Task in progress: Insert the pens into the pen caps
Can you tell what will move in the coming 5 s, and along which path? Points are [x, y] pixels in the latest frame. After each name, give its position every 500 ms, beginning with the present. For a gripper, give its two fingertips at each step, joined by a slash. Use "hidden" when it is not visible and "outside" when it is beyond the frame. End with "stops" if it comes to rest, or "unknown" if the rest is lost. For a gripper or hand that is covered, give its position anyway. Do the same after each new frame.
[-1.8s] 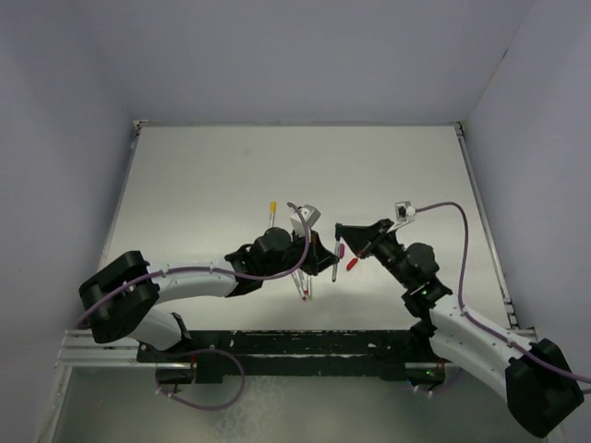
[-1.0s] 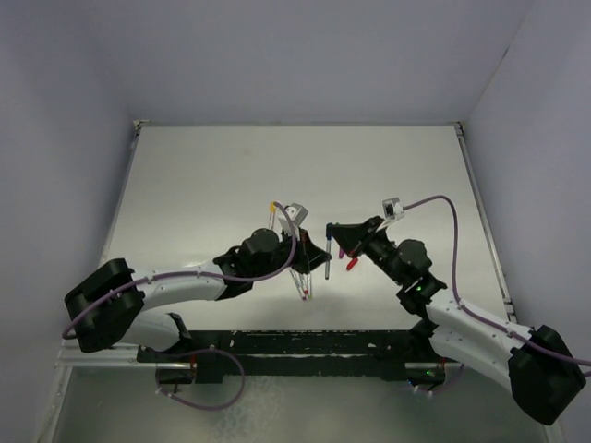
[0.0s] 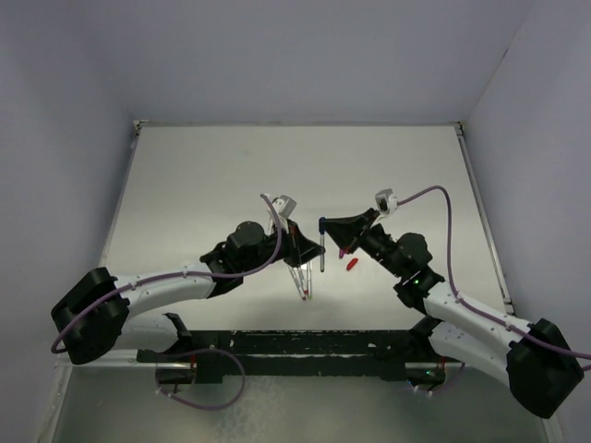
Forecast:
white pen with blue tip: [322, 248] [314, 236] [296, 219] [284, 216] [271, 219] [260, 221] [260, 221] hidden [260, 221] stops
blue pen cap: [322, 225] [312, 212] [296, 196] hidden hidden hidden hidden hidden [263, 203] stops
robot's left gripper: [323, 245]/[323, 245] [315, 235]/[315, 235] [297, 219]/[297, 219] [272, 213]/[272, 213] [260, 220]/[260, 220] [261, 221]/[262, 221] [260, 221]/[264, 221] [256, 202]/[262, 203] [279, 255]/[287, 258] [288, 269]/[298, 272] [287, 275]/[297, 278]
robot's right gripper: [320, 224]/[321, 224] [315, 215]/[320, 213] [327, 212]/[347, 209] [334, 229]/[364, 229] [337, 233]/[367, 235] [337, 236]/[367, 238] [337, 236]/[367, 238] [336, 237]/[365, 238] [341, 240]/[372, 243] [346, 238]/[377, 241] [346, 239]/[377, 243]

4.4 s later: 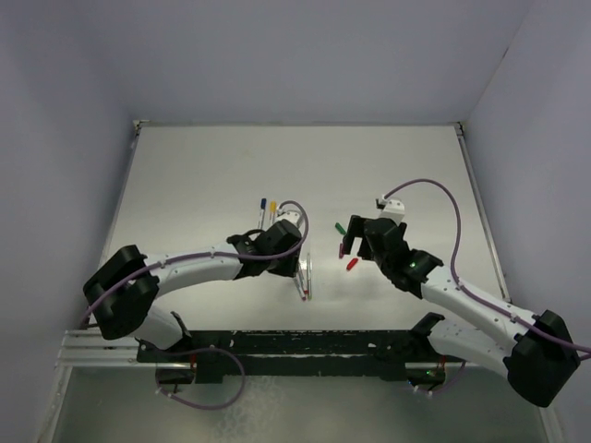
white pen with magenta tip: [295, 279] [293, 279] [289, 281] [283, 284] [282, 286] [279, 285] [281, 286] [282, 286] [282, 286] [268, 298] [267, 287]
robot's left gripper: [287, 267]/[298, 269] [288, 275]/[298, 277] [288, 274]/[297, 276] [281, 279]/[283, 280] [276, 284]/[285, 288] [274, 288]/[281, 290] [279, 287]/[284, 289] [280, 290]/[283, 291] [280, 292]/[282, 293] [270, 298]/[271, 298] [266, 284]/[267, 284]
robot's right gripper: [345, 238]/[376, 242] [346, 239]/[377, 243] [345, 240]/[375, 244] [344, 240]/[375, 244] [344, 240]/[374, 244] [343, 241]/[373, 245] [342, 241]/[373, 246] [343, 241]/[373, 246] [344, 240]/[372, 245] [352, 243]/[363, 245] [343, 243]/[352, 243]

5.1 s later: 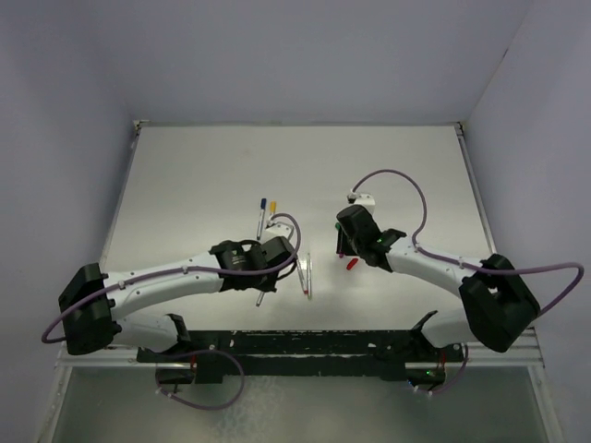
white pen with magenta tip: [267, 283] [270, 281] [273, 280] [273, 280] [283, 276] [308, 266] [327, 259] [332, 257] [333, 256] stops
magenta pen cap: [342, 251] hidden [342, 251] [342, 251] [343, 246] [343, 231] [342, 222] [340, 220] [339, 221] [336, 226] [332, 230]
robot's left gripper: [268, 281]/[269, 281] [271, 277]/[272, 278] [275, 276]/[276, 276] [276, 275]/[277, 275] [280, 273]/[281, 274] [308, 265]/[309, 265] [332, 257]/[333, 258] [335, 255]/[336, 256] [334, 254]/[335, 254] [333, 252]/[334, 253] [330, 249]/[331, 250]
robot's right gripper: [340, 243]/[351, 243] [334, 247]/[348, 247] [337, 247]/[346, 247] [342, 247]/[345, 247] [345, 247]/[346, 247] [341, 224]/[342, 224] [341, 216]/[342, 216] [341, 215]/[341, 215] [341, 217]/[341, 217] [336, 221]/[336, 221] [331, 228]/[332, 228]

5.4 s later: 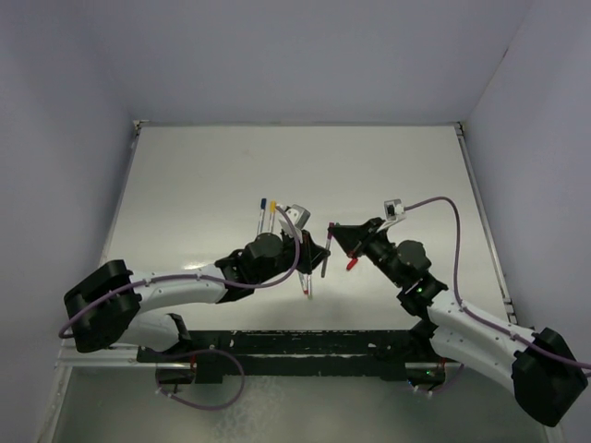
white pen with magenta tip: [327, 253] [325, 251] [314, 243] [293, 242] [258, 222] [248, 222] [248, 218] stops
magenta pen cap: [331, 231] [327, 230] [315, 220] [298, 221] hidden hidden hidden hidden [249, 198] stops
robot's left gripper: [328, 248]/[329, 249] [327, 246]/[327, 247] [323, 246]/[323, 246] [293, 239]/[294, 239] [249, 213]/[250, 213] [244, 217]/[245, 217] [249, 215]/[249, 215] [245, 214]/[251, 214] [237, 203]/[244, 203] [277, 254]/[286, 257] [296, 267]/[306, 271]
robot's right gripper: [329, 229]/[329, 229] [327, 230]/[327, 230] [324, 228]/[325, 228] [333, 224]/[355, 222] [343, 233]/[373, 237] [346, 236]/[376, 240] [346, 236]/[376, 240] [345, 236]/[375, 240] [344, 239]/[374, 243] [352, 241]/[382, 247] [355, 243]/[385, 250]

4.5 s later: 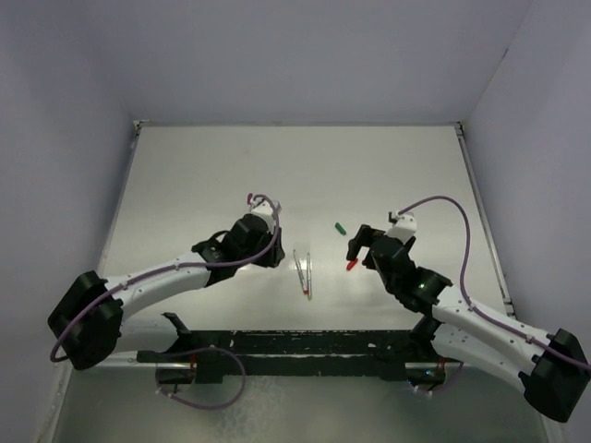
white pen with red tip: [300, 272] [300, 272] [300, 272] [299, 273] [290, 273] [284, 272] [283, 271] [280, 270] [280, 269] [275, 272] [270, 275]
robot's left gripper: [274, 251]/[284, 254] [295, 268]/[305, 272] [296, 264]/[307, 268] [292, 271]/[303, 274] [284, 276]/[292, 279] [280, 273]/[288, 277] [281, 265]/[288, 268] [275, 272]/[281, 275] [281, 272]/[281, 272] [280, 272]/[280, 272] [271, 271]/[271, 271]
robot's right gripper: [351, 241]/[381, 247] [355, 243]/[385, 250] [355, 243]/[385, 250] [354, 244]/[383, 252] [354, 243]/[383, 251] [354, 243]/[383, 252] [357, 245]/[386, 254] [356, 245]/[385, 254] [358, 246]/[386, 254] [362, 255]/[378, 259] [349, 258]/[365, 262]

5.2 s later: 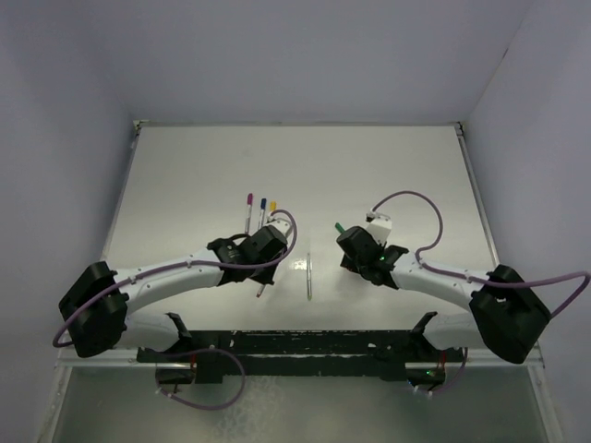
white pen with red tip: [270, 275] [270, 274] [271, 273] [274, 272] [279, 269] [308, 270] [330, 264] [336, 262] stops
robot's left gripper: [270, 274]/[270, 274] [271, 273]/[271, 273] [272, 272]/[272, 272] [271, 271]/[271, 271] [278, 269]/[278, 269] [310, 269]/[310, 269] [334, 263]/[334, 263] stops
robot's right gripper: [348, 257]/[362, 262] [348, 259]/[359, 263] [345, 257]/[353, 261] [347, 257]/[350, 258] [348, 253]/[350, 254] [349, 227]/[351, 227] [349, 219]/[351, 219] [350, 216]/[352, 216] [346, 217]/[347, 217] stops

